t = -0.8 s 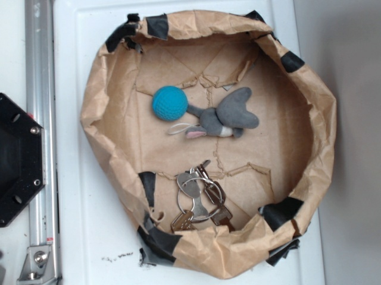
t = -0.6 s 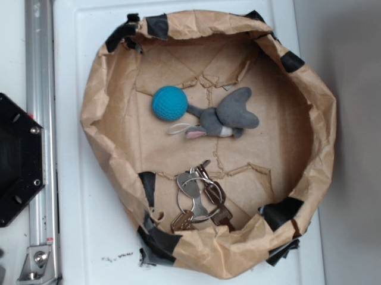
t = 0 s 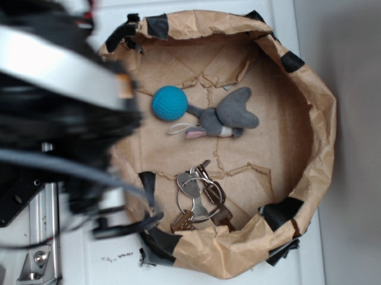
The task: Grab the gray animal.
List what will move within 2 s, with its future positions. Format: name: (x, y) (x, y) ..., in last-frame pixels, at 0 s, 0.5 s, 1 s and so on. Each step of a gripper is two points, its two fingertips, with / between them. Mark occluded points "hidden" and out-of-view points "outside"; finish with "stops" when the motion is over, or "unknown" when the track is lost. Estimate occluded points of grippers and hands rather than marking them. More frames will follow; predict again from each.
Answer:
robot's right gripper: (88, 110)/(97, 196) (177, 95)/(183, 163) (213, 78)/(219, 135) (230, 113)/(236, 153) (228, 122)/(231, 169)

